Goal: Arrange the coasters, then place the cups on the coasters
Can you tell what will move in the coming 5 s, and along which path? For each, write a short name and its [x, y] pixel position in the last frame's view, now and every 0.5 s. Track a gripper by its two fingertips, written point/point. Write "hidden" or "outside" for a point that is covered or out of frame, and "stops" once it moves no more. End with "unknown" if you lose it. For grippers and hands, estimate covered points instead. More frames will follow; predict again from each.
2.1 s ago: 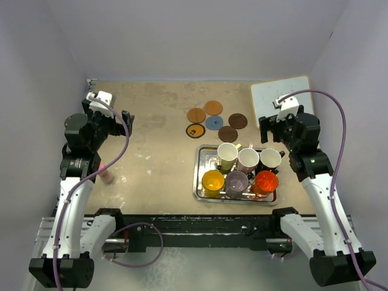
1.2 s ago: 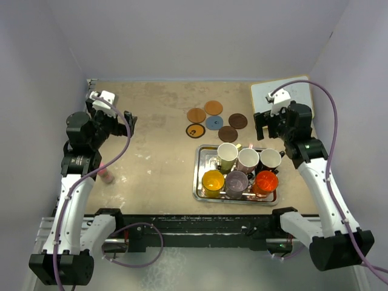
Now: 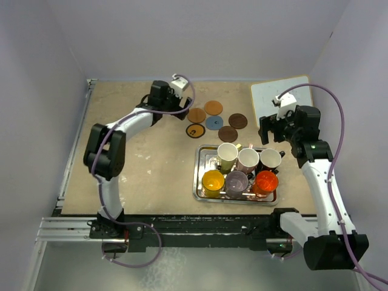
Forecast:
light brown wooden coaster: [196, 115] [196, 115] [193, 115] [164, 117] [162, 118] [160, 118] [159, 118] hidden [159, 118] hidden [159, 118]
orange wooden coaster: [213, 108] [213, 108] [213, 108] [213, 108] [213, 108] [213, 108] [213, 108] [207, 110] [189, 121] [176, 132] [165, 137]
robot's left gripper: [173, 102]/[188, 112] [180, 107]/[195, 115] [173, 106]/[187, 115] [141, 110]/[157, 118] [141, 107]/[158, 114] [181, 91]/[197, 99] [196, 100]/[211, 108] [190, 103]/[204, 113] [173, 113]/[186, 126] [158, 123]/[170, 136] [144, 126]/[158, 139]

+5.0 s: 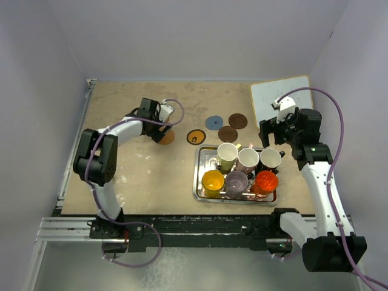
blue coaster: [214, 122] [214, 122] [214, 122] [214, 122] [214, 122] [214, 122] [208, 122] [195, 121] [183, 118] stops
robot's left gripper: [144, 126]/[158, 139] [137, 128]/[152, 139] [156, 117]/[170, 128] [192, 105]/[205, 116] [209, 110]/[221, 121] [213, 114]/[224, 125] [208, 116]/[218, 127] [190, 116]/[200, 125] [178, 115]/[189, 123] [178, 115]/[191, 123] [189, 114]/[202, 124]

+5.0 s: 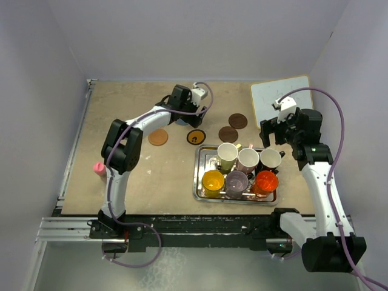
orange coaster with black rim: [196, 137] [196, 137] [192, 138] [179, 139] stops
robot's left gripper: [188, 114]/[201, 124] [198, 127]/[208, 138] [196, 130]/[204, 139] [183, 129]/[191, 138] [181, 125]/[192, 136] [170, 117]/[182, 129] [165, 115]/[178, 128] [163, 117]/[175, 130] [162, 116]/[175, 130] [161, 115]/[174, 129] [159, 115]/[173, 129]
robot's right gripper: [261, 134]/[282, 125] [261, 133]/[282, 124] [261, 133]/[282, 124] [261, 133]/[281, 124] [260, 134]/[280, 125] [241, 125]/[258, 114] [227, 130]/[242, 119] [222, 130]/[237, 122] [221, 130]/[236, 125] [214, 128]/[228, 123] [216, 123]/[230, 115]

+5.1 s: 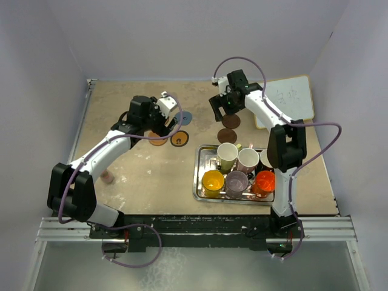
dark brown coaster: [231, 121] [231, 121] [231, 121] [231, 121] [228, 122] [217, 122] [211, 122] [207, 120] stops
robot's left gripper: [159, 115]/[173, 128] [163, 113]/[175, 127] [166, 120]/[177, 133] [166, 119]/[178, 131] [165, 119]/[177, 131] [156, 118]/[169, 129] [151, 116]/[165, 126] [152, 118]/[166, 128] [153, 114]/[166, 124] [154, 117]/[167, 128] [154, 118]/[167, 128]
robot's right gripper: [217, 120]/[232, 112] [227, 129]/[241, 120] [223, 122]/[236, 113] [218, 125]/[229, 117] [212, 128]/[221, 121] [200, 129]/[207, 122] [195, 126]/[203, 120] [192, 123]/[201, 114] [212, 127]/[221, 115] [226, 138]/[234, 128] [218, 137]/[226, 127]

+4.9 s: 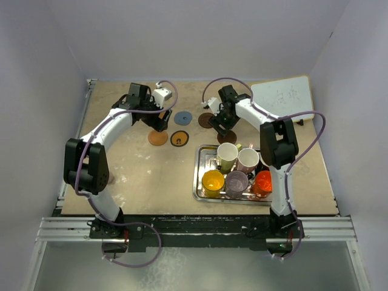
dark brown coaster: [227, 137] [217, 138] [208, 136] stops
pale yellow-green mug: [227, 156] [227, 156] [227, 156] [227, 156] [227, 156] [227, 156] [227, 156] [227, 156] [227, 157] [225, 155] [210, 128]
robot's left gripper: [154, 118]/[167, 128] [153, 121]/[167, 130] [151, 120]/[164, 129] [152, 120]/[165, 130] [193, 112]/[203, 124] [217, 128]/[227, 137] [216, 145]/[223, 151] [220, 147]/[222, 149] [221, 146]/[223, 148] [222, 147]/[223, 147] [207, 118]/[207, 119]
robot's right gripper: [221, 137]/[229, 127] [209, 137]/[217, 126] [201, 134]/[209, 123] [205, 128]/[214, 117] [238, 116]/[251, 105] [258, 122]/[273, 114] [258, 125]/[274, 120] [260, 125]/[276, 120] stops

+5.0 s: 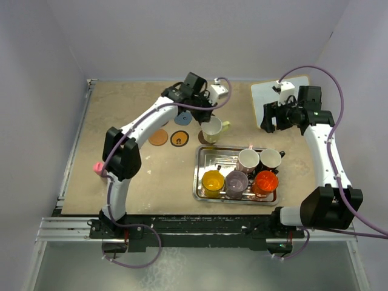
pale yellow-green mug: [213, 130] [181, 111] [169, 110] [158, 110] [158, 110] [158, 110] [158, 110] hidden [158, 110] stops
robot's left gripper: [210, 120]/[210, 121] [177, 100]/[178, 101] [156, 100]/[157, 100] [155, 101]/[155, 101] [155, 100]/[156, 102] [152, 92]/[158, 98] [156, 83]/[167, 92] [215, 113]/[225, 126] [236, 133]/[246, 145] [230, 131]/[239, 144] [225, 124]/[234, 138]
robot's right gripper: [261, 126]/[277, 120] [256, 122]/[270, 116] [254, 123]/[268, 118] [254, 124]/[268, 119] [254, 124]/[268, 119] [254, 125]/[268, 119] [254, 133]/[268, 125] [259, 132]/[275, 127] [270, 131]/[287, 128] [275, 154]/[289, 149] [276, 161]/[286, 158]

